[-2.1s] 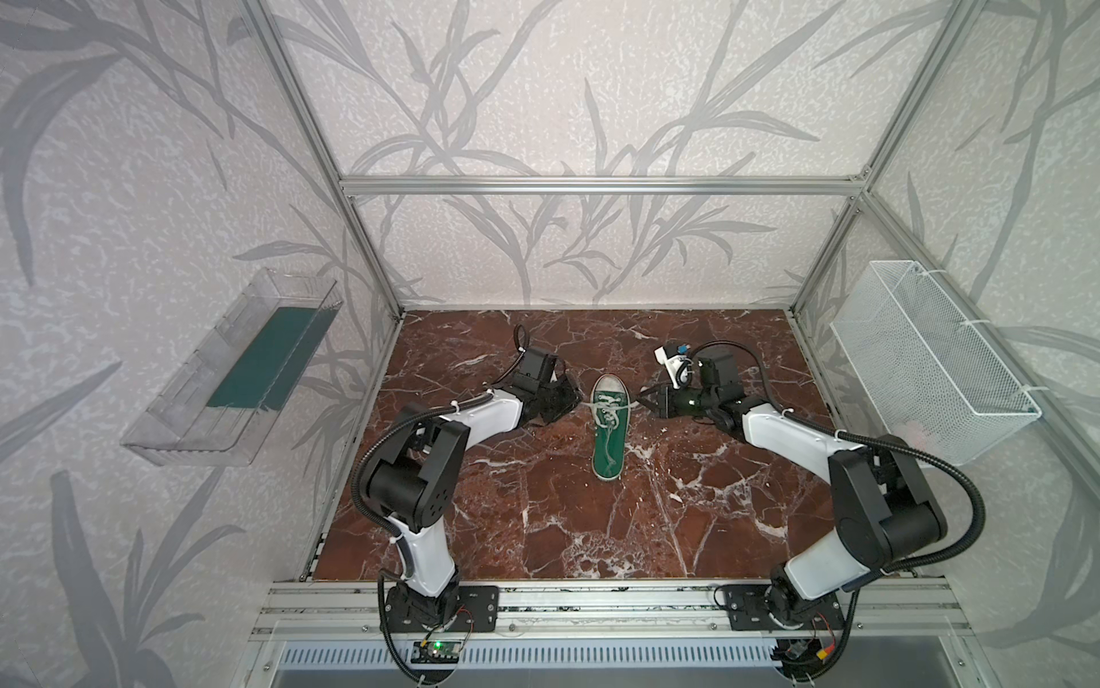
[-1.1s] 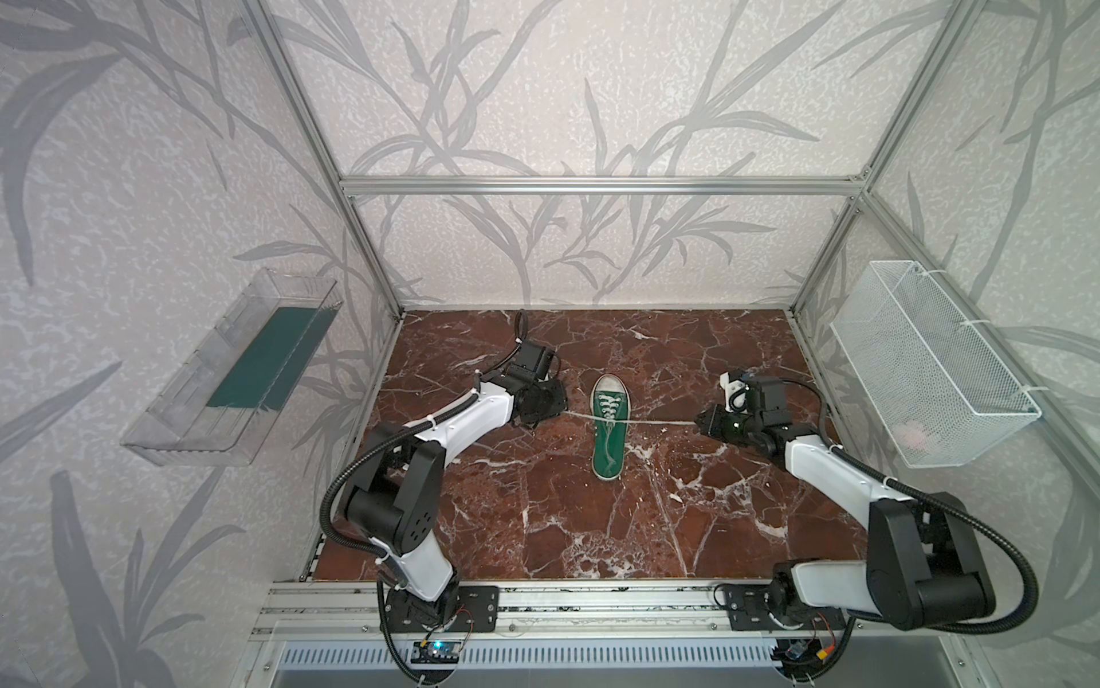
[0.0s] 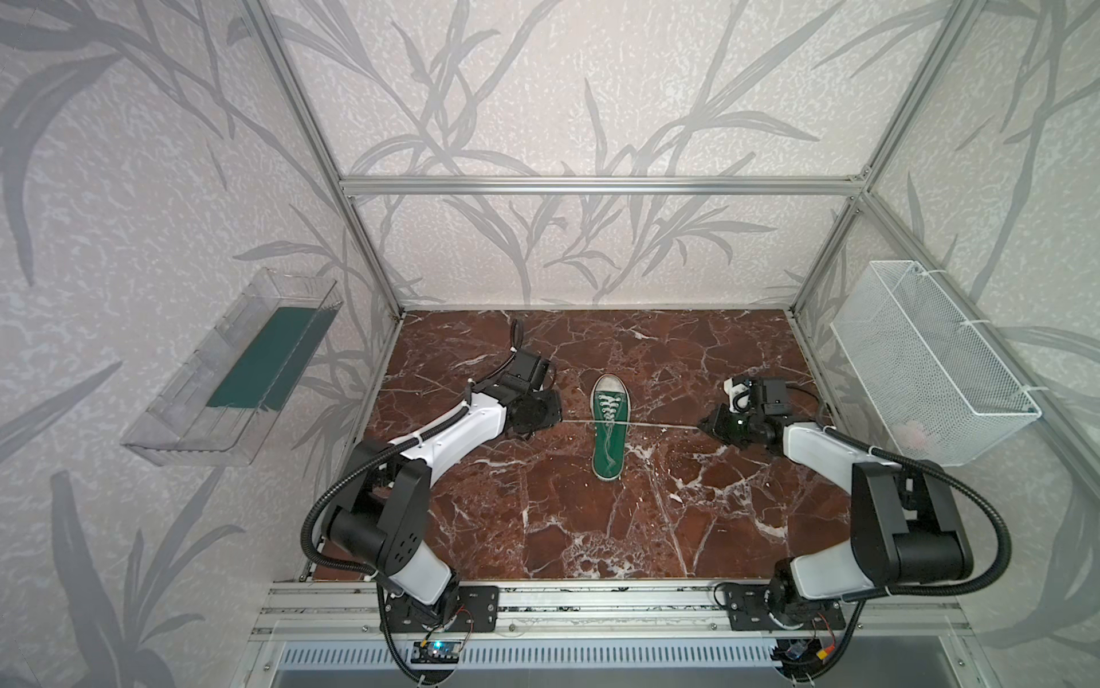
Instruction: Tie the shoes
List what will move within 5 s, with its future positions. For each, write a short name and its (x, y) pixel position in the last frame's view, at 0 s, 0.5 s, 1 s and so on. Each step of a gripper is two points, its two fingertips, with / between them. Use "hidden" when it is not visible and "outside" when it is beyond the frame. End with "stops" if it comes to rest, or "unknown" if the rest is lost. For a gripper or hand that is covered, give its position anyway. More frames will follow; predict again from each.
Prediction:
white shoelace: (619, 418) (619, 416) (618, 414) (617, 413) (613, 414) (600, 413) stops
robot's left gripper: (553, 416)/(553, 416) (548, 415)/(548, 415) (552, 415)/(552, 415) (554, 421)/(554, 421) (542, 430)/(560, 424) (520, 425)/(539, 417) (508, 434)/(526, 425) stops
robot's right gripper: (700, 424)/(700, 424) (695, 419)/(695, 419) (699, 406)/(699, 406) (699, 407)/(699, 407) (681, 400)/(681, 400) (632, 375)/(632, 375) (584, 397)/(584, 397) (574, 405)/(574, 405) (575, 412)/(575, 412) (583, 408)/(584, 408) (582, 405)/(591, 400)

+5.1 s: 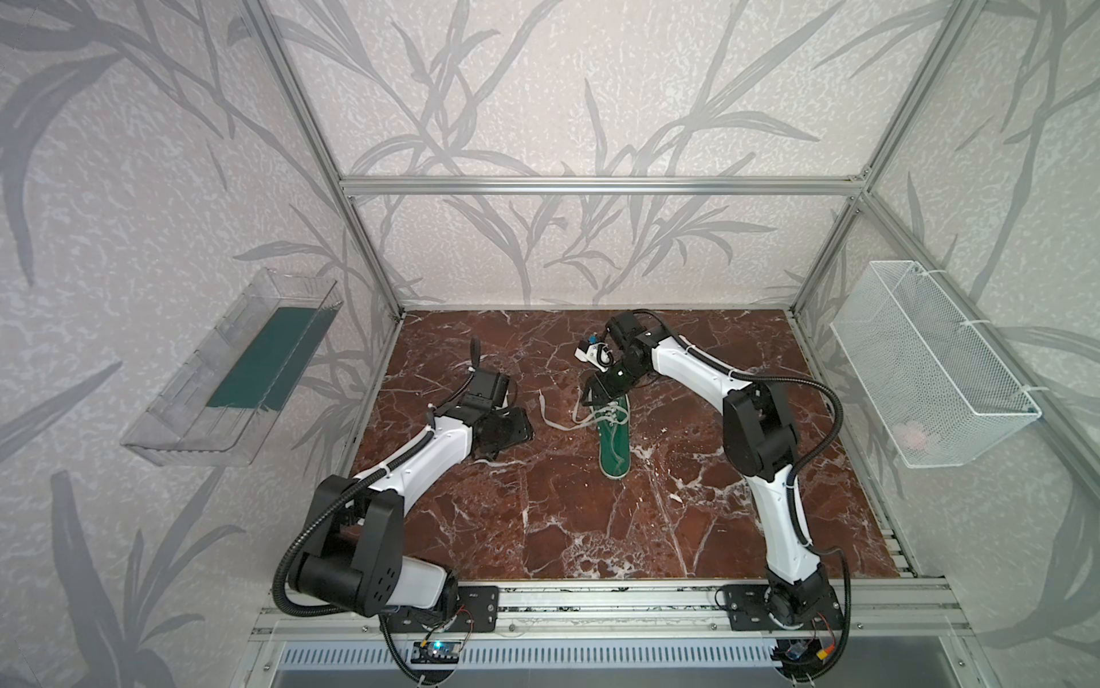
robot's left gripper: (512, 437)/(533, 429) (552, 433)/(568, 437) (581, 423)/(592, 432) (583, 425)/(594, 434) (584, 420)/(594, 430) (586, 423)/(594, 430) (590, 432)/(591, 432) (597, 429)/(597, 429) (619, 406)/(619, 406) (624, 399)/(624, 399) (630, 394)/(630, 394)
robot's right gripper: (582, 402)/(592, 398) (606, 385)/(616, 381) (654, 389)/(665, 388) (658, 390)/(669, 389) (658, 390)/(668, 389) (658, 390)/(668, 389) (658, 393)/(668, 393) stops

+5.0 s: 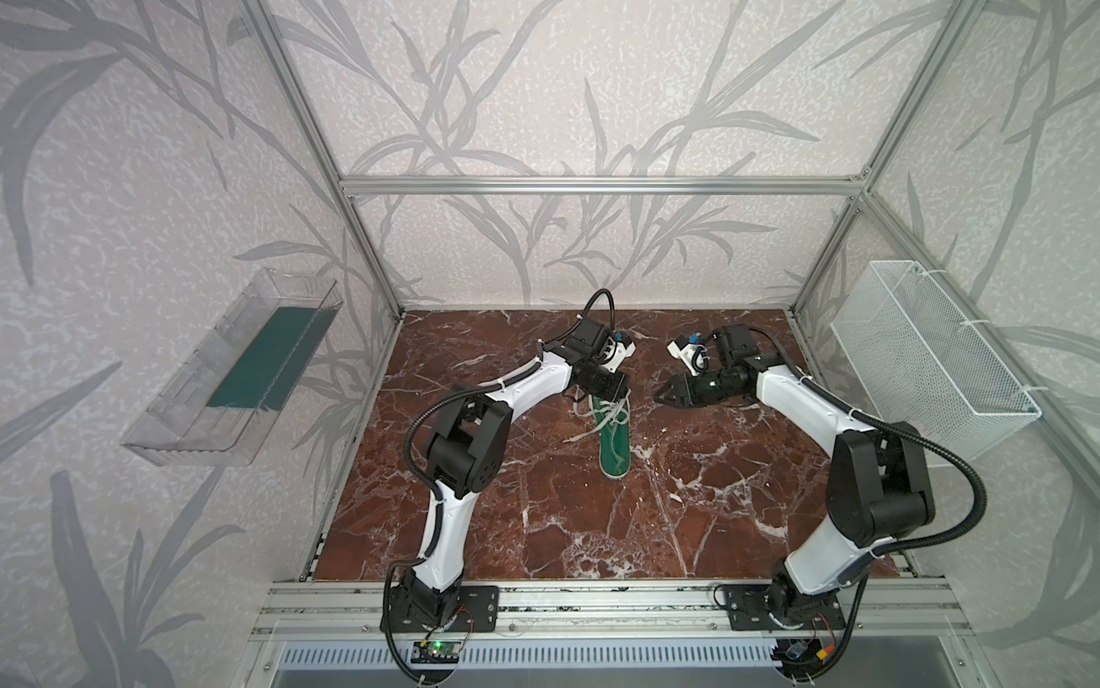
robot's left gripper: (629, 394)/(629, 394) (628, 399)/(628, 399) (628, 399)/(629, 399) (623, 397)/(628, 399) (620, 388)/(632, 393) (603, 385)/(617, 391) (581, 393)/(588, 404) (582, 408)/(585, 421) (585, 405)/(588, 419) (592, 408)/(593, 417) (590, 415)/(590, 415)
robot's right gripper: (655, 398)/(664, 398) (643, 401)/(651, 404) (626, 399)/(633, 402) (626, 404)/(633, 408) (626, 404)/(634, 407) (633, 401)/(641, 405) (639, 410)/(647, 415) stops

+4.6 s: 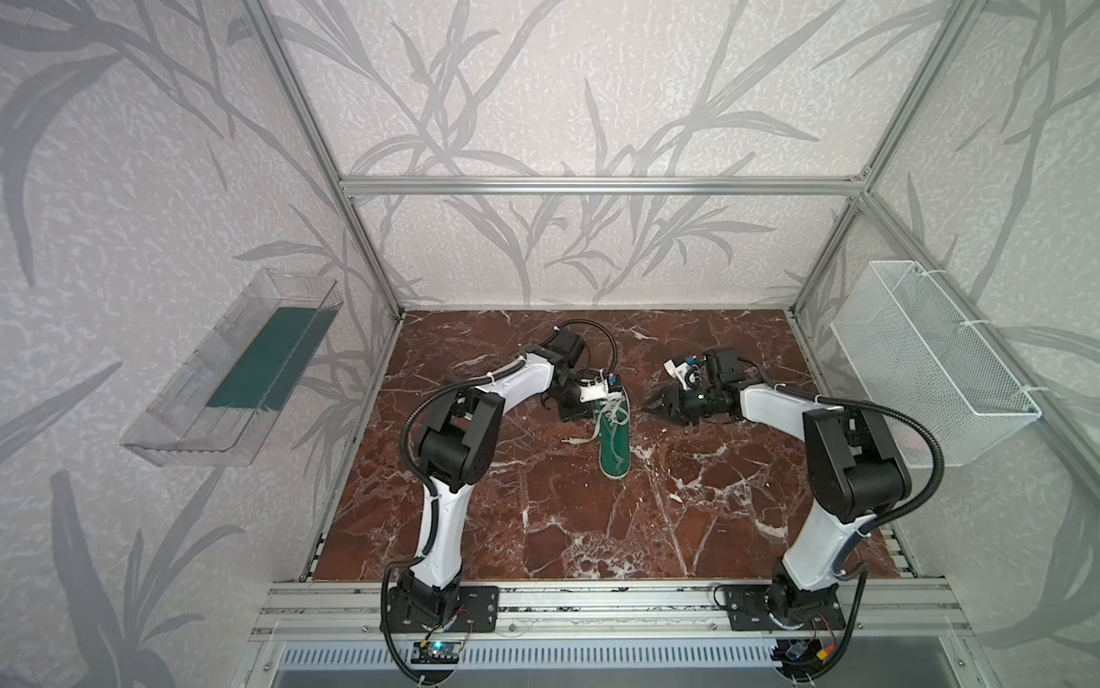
robot's left gripper: (592, 411)/(592, 416) (589, 416)/(589, 416) (592, 408)/(592, 409) (595, 410)/(595, 410) (602, 413)/(602, 413) (602, 413)/(602, 413) (601, 413)/(601, 413) (602, 414)/(602, 414) (610, 418)/(610, 418) stops
robot's right gripper: (643, 408)/(650, 413) (640, 413)/(645, 418) (621, 414)/(624, 416) (611, 404)/(613, 406) (611, 403)/(613, 405) (625, 404)/(627, 407) (625, 410)/(626, 412) (610, 405)/(612, 407) (609, 407)/(610, 409) (612, 405)/(614, 408) (631, 405)/(632, 408)

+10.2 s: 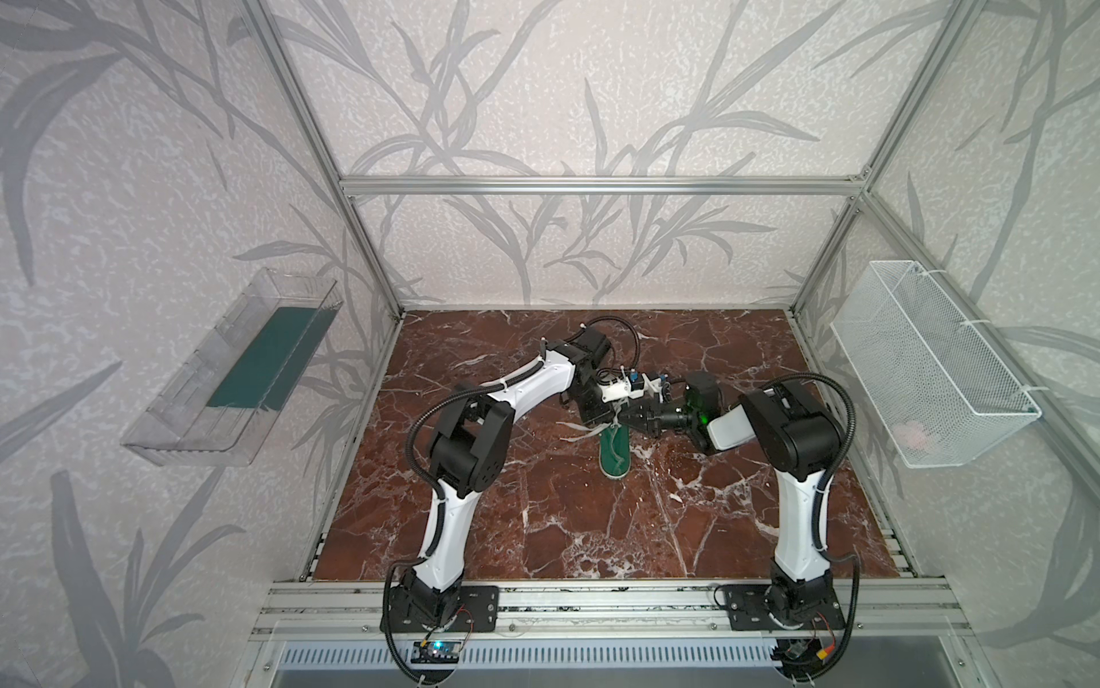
robot's left gripper: (613, 421)/(613, 422) (610, 416)/(612, 423) (603, 401)/(610, 417) (618, 384)/(628, 401) (622, 392)/(632, 408) (627, 399)/(630, 403) (628, 400)/(628, 400) (625, 396)/(625, 396) (622, 394)/(622, 394) (614, 398)/(614, 398) (609, 402)/(609, 402)
robot's right gripper: (614, 419)/(614, 419) (614, 420)/(614, 420) (615, 422)/(615, 422) (615, 422)/(615, 422) (615, 421)/(615, 421) (615, 421)/(615, 421) (617, 419)/(617, 419) (621, 420)/(621, 421) (626, 423)/(627, 423) (632, 425)/(632, 425) (641, 427)/(641, 427)

